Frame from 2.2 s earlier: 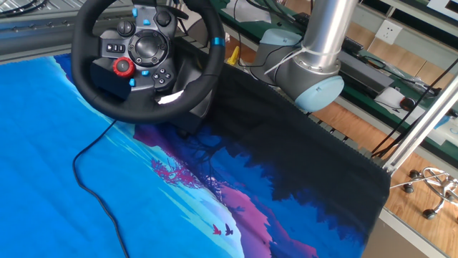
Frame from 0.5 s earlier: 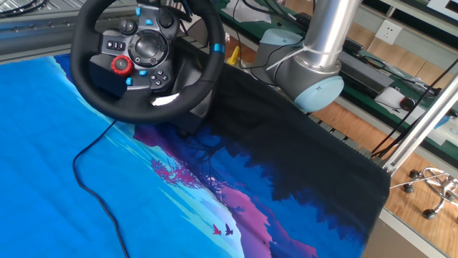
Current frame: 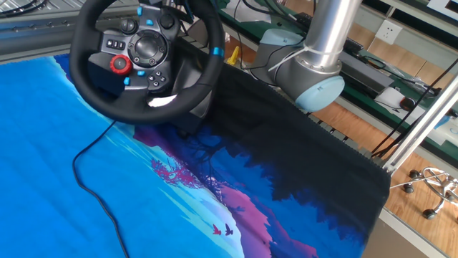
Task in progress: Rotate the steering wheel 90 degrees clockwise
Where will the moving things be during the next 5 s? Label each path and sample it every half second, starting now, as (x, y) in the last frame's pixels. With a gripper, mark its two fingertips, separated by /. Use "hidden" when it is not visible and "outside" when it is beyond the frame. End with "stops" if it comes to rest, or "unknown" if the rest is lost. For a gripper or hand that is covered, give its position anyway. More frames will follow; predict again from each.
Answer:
gripper: outside outside (364, 7)/(359, 9) (368, 19)/(363, 21) (368, 22)/(363, 23) (369, 5)/(355, 11) outside/(349, 1) outside outside outside outside

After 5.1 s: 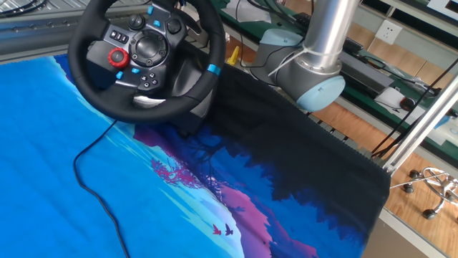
gripper: outside outside outside outside outside/(332, 3) outside/(337, 8) outside/(345, 4) outside/(352, 2) (365, 6)/(361, 8) (370, 13)/(366, 15) (370, 15)/(366, 17)

